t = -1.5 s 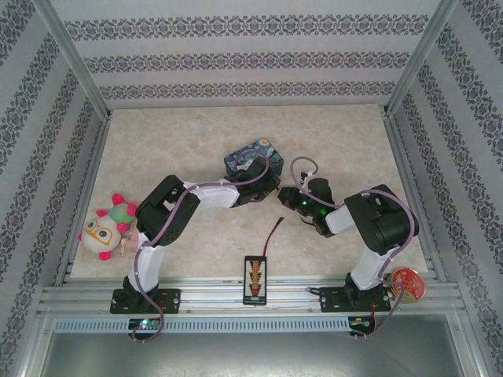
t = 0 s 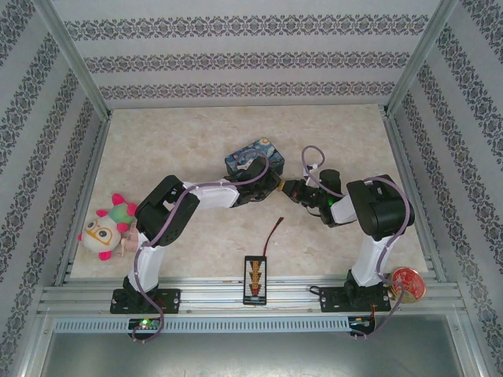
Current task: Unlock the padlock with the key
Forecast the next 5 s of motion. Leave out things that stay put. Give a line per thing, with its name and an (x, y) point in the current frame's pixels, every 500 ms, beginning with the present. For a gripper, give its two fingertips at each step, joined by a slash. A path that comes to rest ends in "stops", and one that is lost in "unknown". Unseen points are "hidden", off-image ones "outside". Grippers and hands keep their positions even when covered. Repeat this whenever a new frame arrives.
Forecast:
robot's right gripper: (279, 186)/(279, 186) (281, 194)/(281, 195) (280, 197)/(280, 197) (282, 201)/(282, 201) (283, 201)/(283, 201) (282, 196)/(282, 197) stops

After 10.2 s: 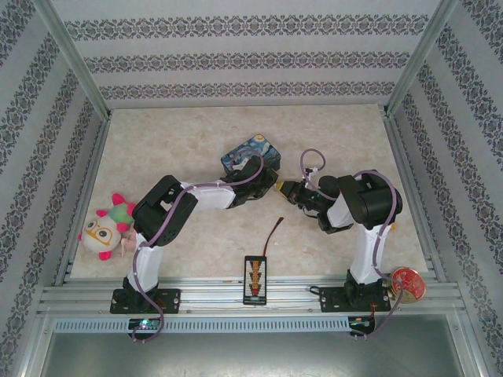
small brass padlock: hidden hidden hidden (270, 176) (269, 176) (269, 175) (269, 175) (268, 174) (267, 177) (266, 183) (266, 187)
small silver key: (276, 185) (276, 185) (276, 185) (276, 184) (276, 184) (276, 183) (275, 183) (274, 183) (272, 185) (271, 192) (270, 197)
robot's left gripper: (270, 184)/(275, 178) (275, 189)/(284, 179) (266, 189)/(277, 178) (262, 183)/(270, 175) (264, 179)/(272, 172) (262, 181)/(271, 174) (266, 178)/(270, 174) (267, 176)/(268, 175) (266, 178)/(267, 177) (265, 187)/(266, 187) (264, 189)/(265, 188)
robot's right gripper: (277, 186)/(277, 186) (279, 185)/(279, 185) (280, 185)/(280, 185) (279, 185)/(279, 185) (276, 183)/(276, 183) (276, 183)/(276, 183) (276, 183)/(276, 183) (275, 182)/(275, 182) (273, 183)/(273, 183) (278, 185)/(279, 191) (284, 191)/(289, 194)

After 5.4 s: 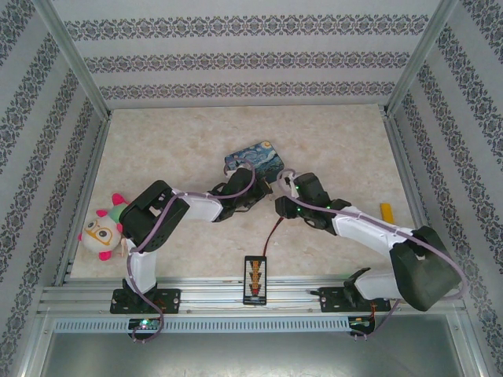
robot's right gripper: (278, 204)/(286, 202) (271, 203)/(280, 200) (268, 201)/(276, 197) (268, 200)/(274, 197) (268, 197)/(270, 197) (265, 197)/(265, 197) (263, 199)/(264, 199) (263, 199)/(264, 200) (268, 187)/(274, 190) (272, 185)/(279, 187) (272, 189)/(279, 192)

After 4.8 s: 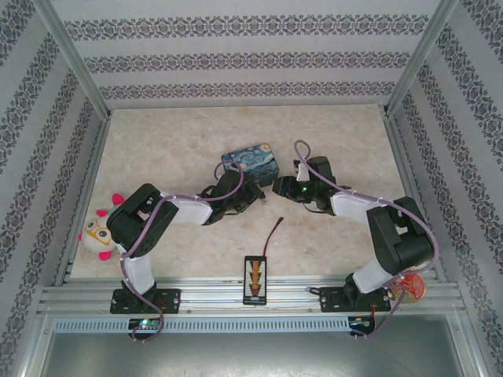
small brass padlock: (259, 191) (259, 192) (259, 193) (258, 193) (258, 192) (259, 190) (260, 190) (261, 188) (261, 185) stops
small silver key: (263, 201) (263, 202) (263, 202) (263, 201) (263, 201) (263, 200) (262, 199) (262, 198) (261, 194) (259, 191) (259, 190)
robot's left gripper: (258, 194)/(259, 192) (256, 196)/(260, 191) (243, 203)/(259, 189) (227, 192)/(249, 180) (218, 193)/(239, 179) (219, 193)/(240, 180) (217, 183)/(239, 171) (215, 167)/(240, 158) (215, 173)/(241, 169) (213, 177)/(240, 173) (213, 177)/(239, 173)
robot's right gripper: (272, 187)/(280, 190) (269, 189)/(276, 192) (268, 192)/(276, 195) (262, 195)/(271, 196) (259, 195)/(269, 194) (260, 194)/(267, 194) (263, 193)/(263, 193) (264, 192)/(264, 192) (263, 190)/(264, 190) (261, 186)/(261, 186) (262, 184)/(262, 185)

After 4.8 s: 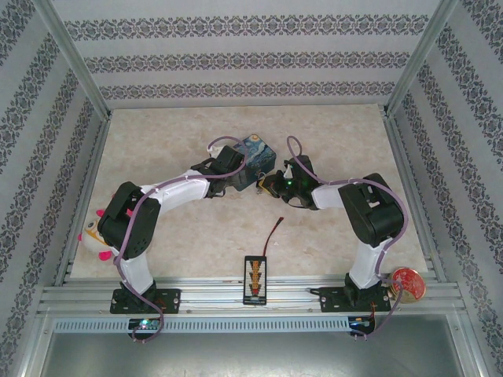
small brass padlock: (261, 181) (260, 180) (260, 179) (261, 178) (262, 177) (264, 177) (264, 176) (264, 175) (263, 174) stops
small silver key: (259, 191) (258, 189) (257, 187) (258, 186) (260, 185) (260, 183) (260, 183) (260, 181) (260, 180) stops
robot's right gripper: (262, 185)/(263, 185) (262, 183)/(262, 183) (260, 181)/(261, 182) (260, 180)/(261, 181) (261, 179)/(261, 179) (265, 178)/(265, 179) (265, 178)/(265, 178) (265, 176)/(265, 177) (265, 174)/(265, 175) stops

